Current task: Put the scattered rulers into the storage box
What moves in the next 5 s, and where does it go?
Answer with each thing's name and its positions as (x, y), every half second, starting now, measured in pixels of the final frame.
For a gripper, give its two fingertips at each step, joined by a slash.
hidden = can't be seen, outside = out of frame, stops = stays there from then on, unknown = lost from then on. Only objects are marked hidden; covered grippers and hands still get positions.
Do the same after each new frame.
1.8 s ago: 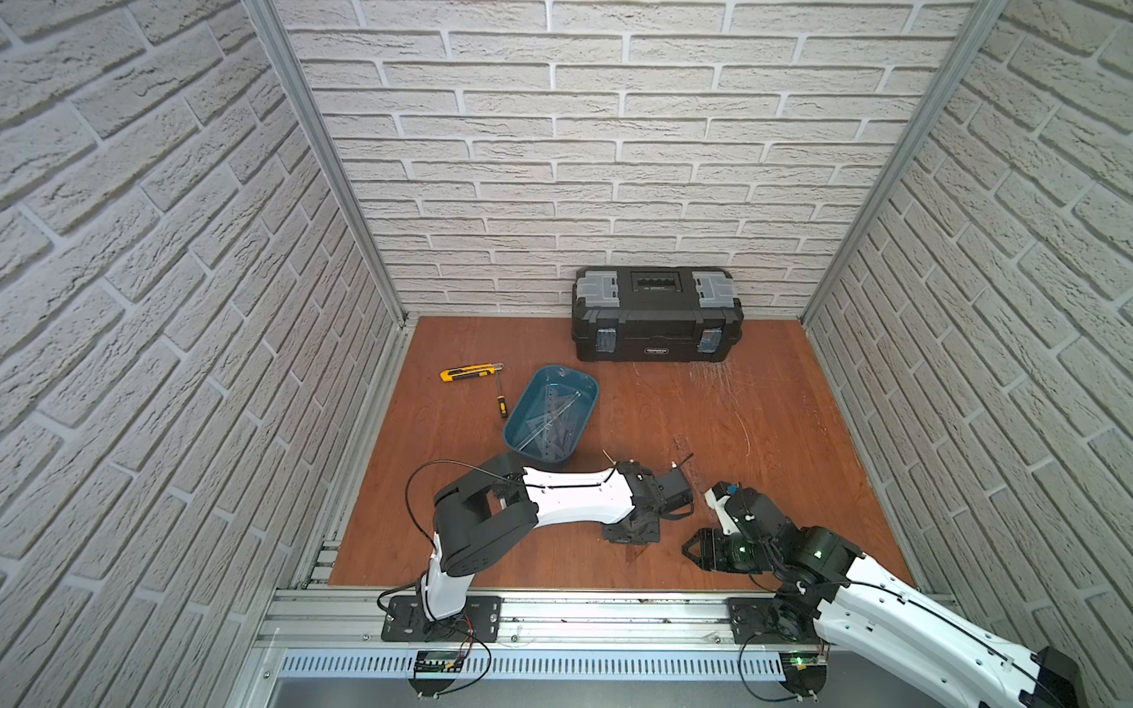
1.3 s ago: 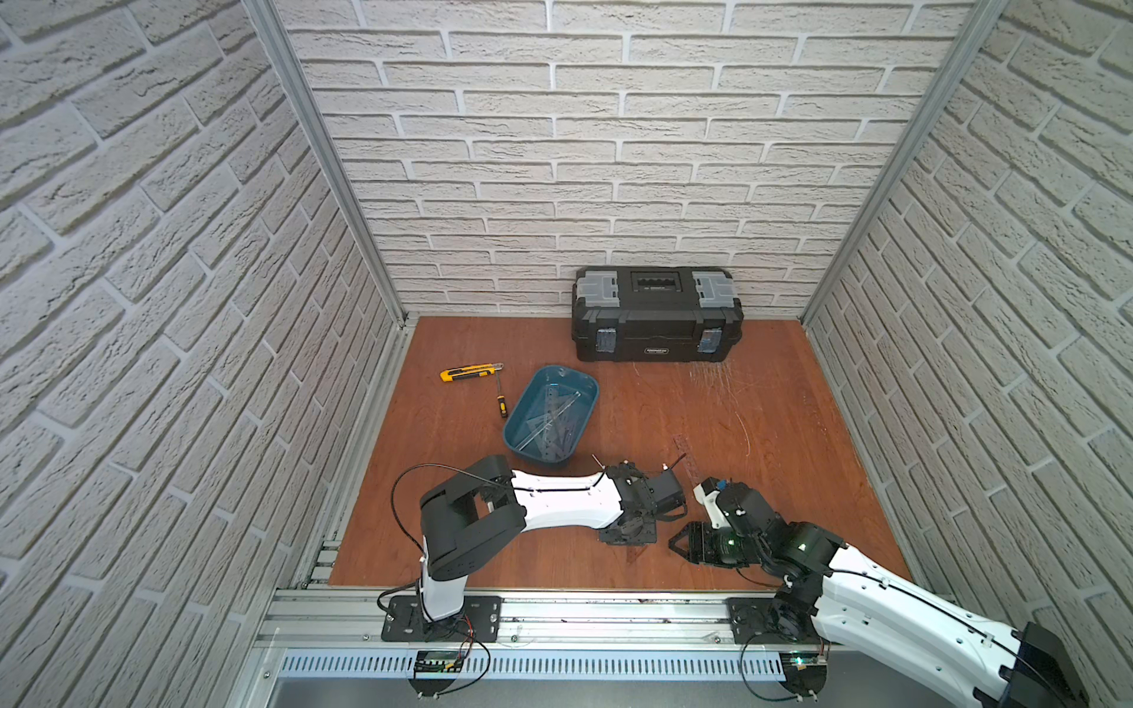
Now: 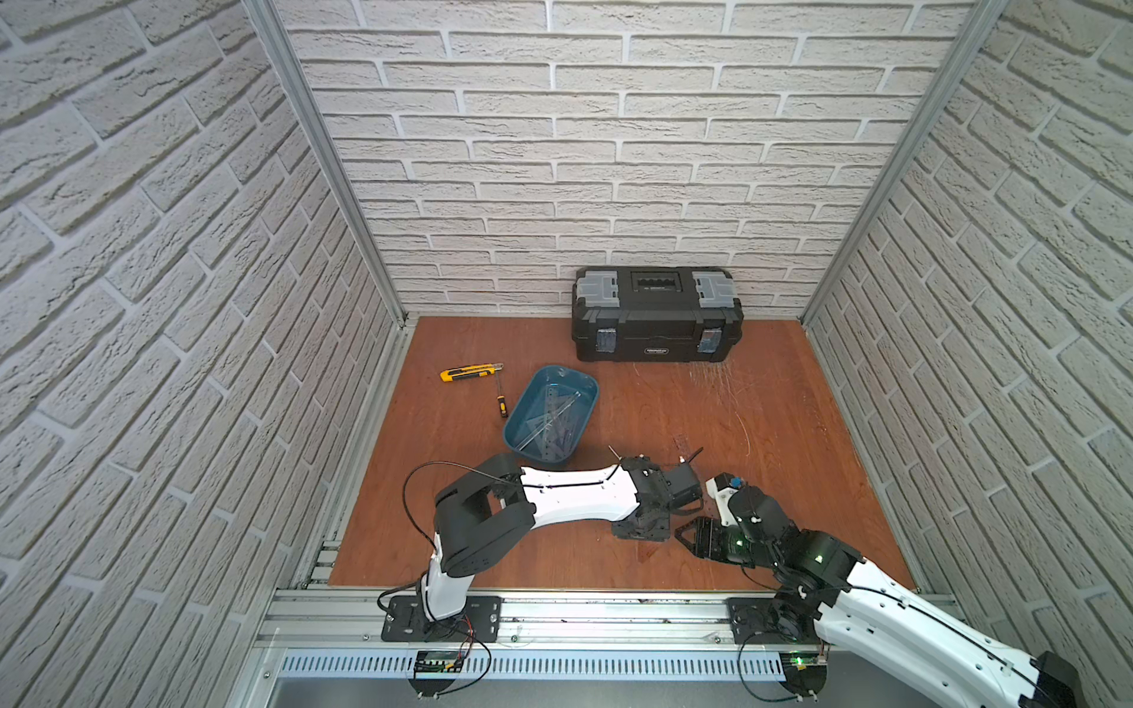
small clear ruler: (641, 542) (641, 542) (641, 542) (641, 542) (641, 541) (643, 541) (644, 540) (644, 540) (638, 531) (613, 501) (582, 466)
robot's left gripper: (633, 530)/(653, 531) (633, 534)/(652, 537) (638, 537)/(647, 538) (638, 538)/(646, 539) (638, 536)/(645, 537) (638, 536)/(645, 537) (637, 536)/(645, 536) (637, 536)/(645, 536) (610, 531)/(641, 532) (551, 484)/(585, 477) (505, 500)/(538, 490)
robot's right gripper: (676, 535)/(694, 538) (684, 539)/(702, 543) (685, 541)/(702, 544) (678, 552)/(696, 556) (668, 545)/(684, 550) (658, 537)/(670, 540) (656, 533)/(664, 536) (655, 532)/(660, 534) (653, 525)/(654, 526) (610, 461)/(611, 461) (544, 411)/(544, 411)

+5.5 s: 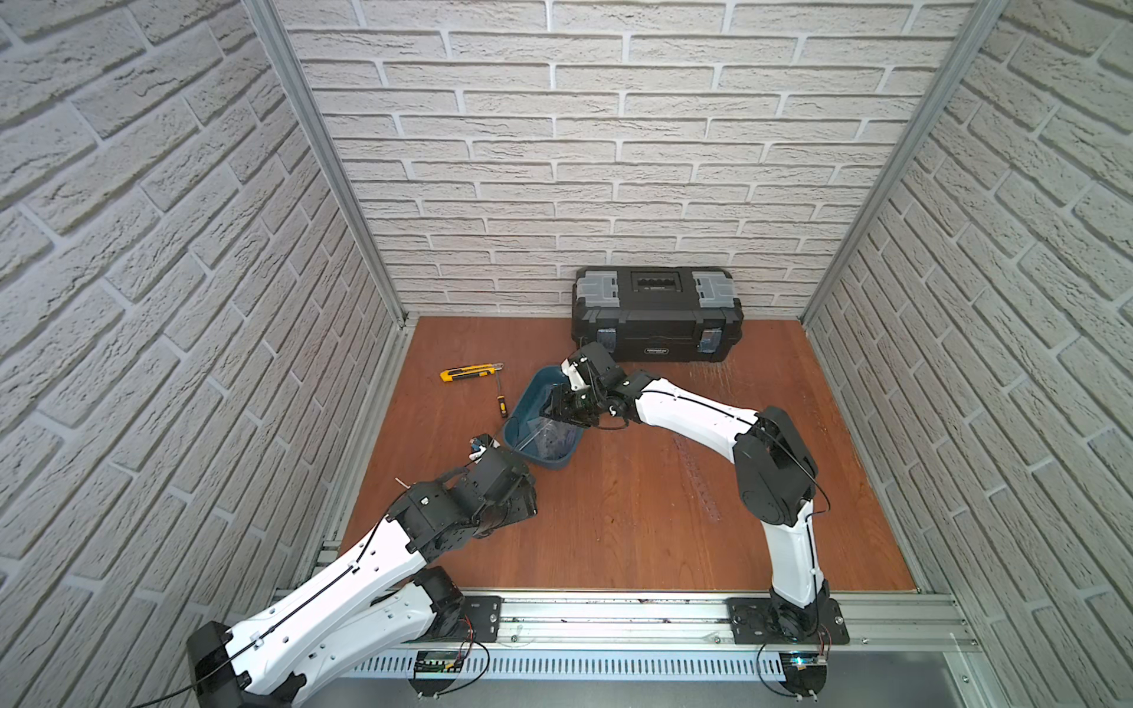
robot's left gripper: (501, 505)/(534, 493) (529, 484)/(561, 476) (574, 456)/(603, 452) (588, 452)/(617, 450) stops
robot's right gripper: (541, 411)/(557, 416) (621, 425)/(639, 424) (666, 466)/(686, 466) (673, 469)/(694, 470) (678, 471)/(700, 473) (679, 468)/(700, 471) (682, 469)/(703, 472) (682, 471)/(703, 472) (678, 476)/(698, 478) (665, 478)/(685, 480) (670, 474)/(689, 472)

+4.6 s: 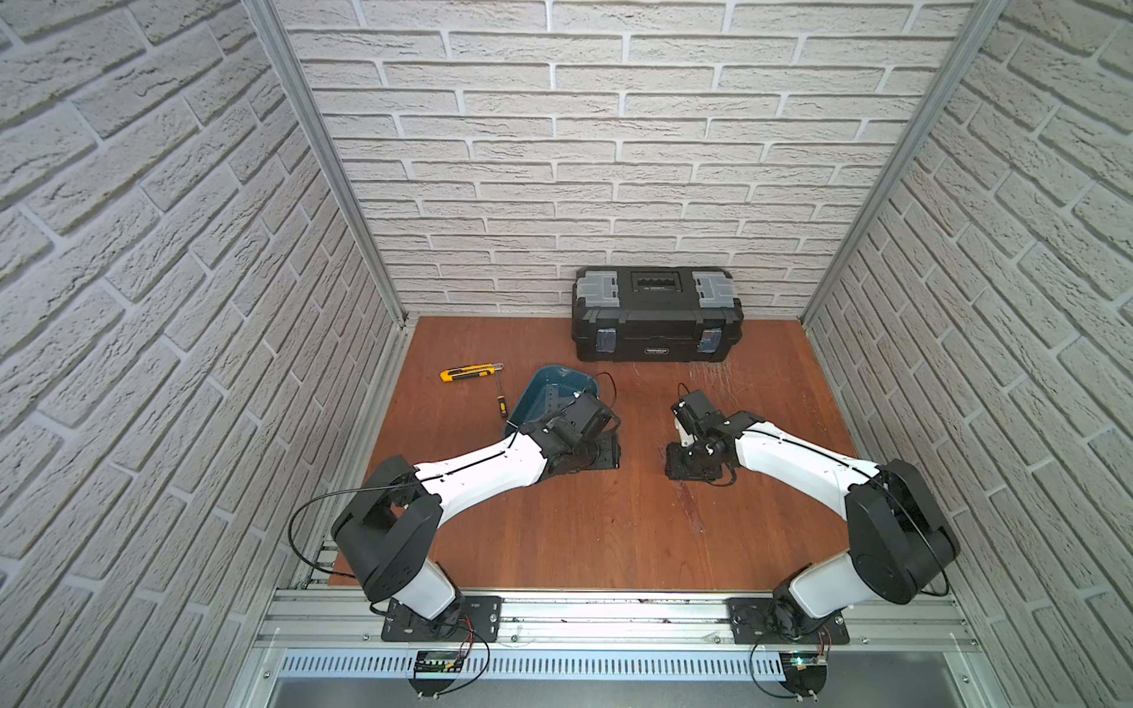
long clear stencil ruler: (689, 494) (687, 496) (687, 496) (687, 494) (687, 490) (652, 467) (559, 423) (552, 428) stops
robot's left gripper: (592, 453)/(619, 452) (591, 453)/(618, 452) (591, 454)/(617, 453) (588, 456)/(616, 454) (587, 456)/(614, 454) (570, 439)/(599, 436) (508, 452)/(540, 444) (502, 457)/(535, 449) (481, 392)/(533, 385) (427, 348)/(478, 346) (416, 422)/(460, 419)
robot's right gripper: (666, 472)/(686, 473) (670, 475)/(689, 473) (670, 479)/(689, 476) (669, 479)/(688, 477) (673, 477)/(681, 477) (644, 442)/(645, 442) (543, 398)/(544, 398) (533, 393)/(553, 400) (600, 360)/(628, 358) (716, 348)/(767, 339) (724, 428)/(767, 426)

